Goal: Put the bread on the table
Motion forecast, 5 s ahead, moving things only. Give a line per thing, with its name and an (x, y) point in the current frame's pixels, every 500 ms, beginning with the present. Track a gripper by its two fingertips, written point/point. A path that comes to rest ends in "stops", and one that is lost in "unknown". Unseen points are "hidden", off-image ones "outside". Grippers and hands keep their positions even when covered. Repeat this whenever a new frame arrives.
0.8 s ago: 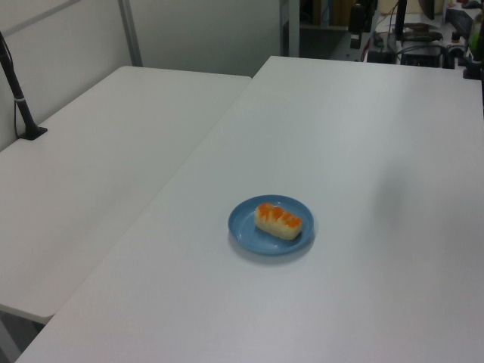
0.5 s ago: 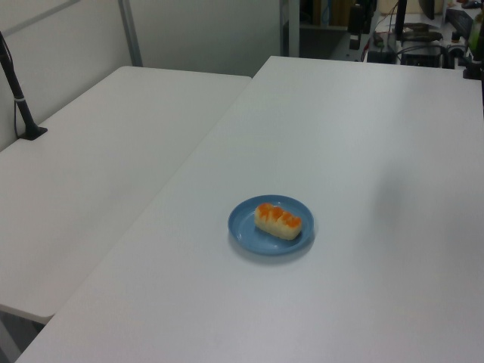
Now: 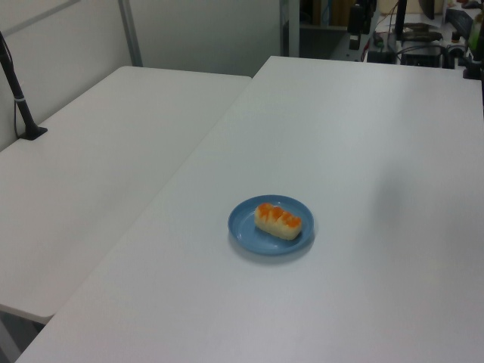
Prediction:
bread loaf with orange top: (278, 222) (278, 222) (278, 222) (278, 222) (278, 222) (278, 222) (278, 222) (278, 222) (273, 226) (284, 186) (308, 145)
gripper: (365, 35)/(355, 50) (365, 35)/(355, 50) (364, 36)/(355, 50) (364, 38)/(355, 53) (352, 62)/(347, 78) (315, 125)/(303, 143) (287, 176)/(268, 192) (286, 205)/(266, 223) (279, 224)/(271, 233) (285, 190)/(283, 193) (314, 131)/(313, 133)

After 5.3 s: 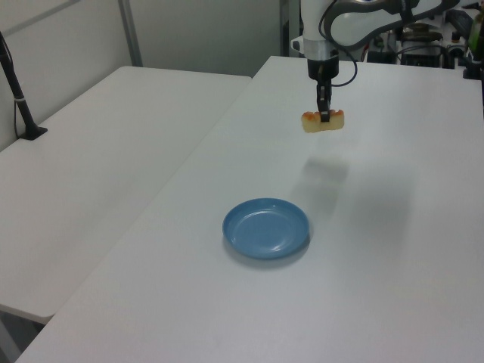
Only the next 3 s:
bread loaf with orange top: (323, 121) (336, 121) (339, 125) stops
gripper: (327, 119)/(327, 121) (340, 120)/(340, 122) (343, 125)/(342, 128) (344, 112)/(342, 127) (360, 74)/(351, 89) (386, 28)/(374, 41) (388, 22)/(377, 34)

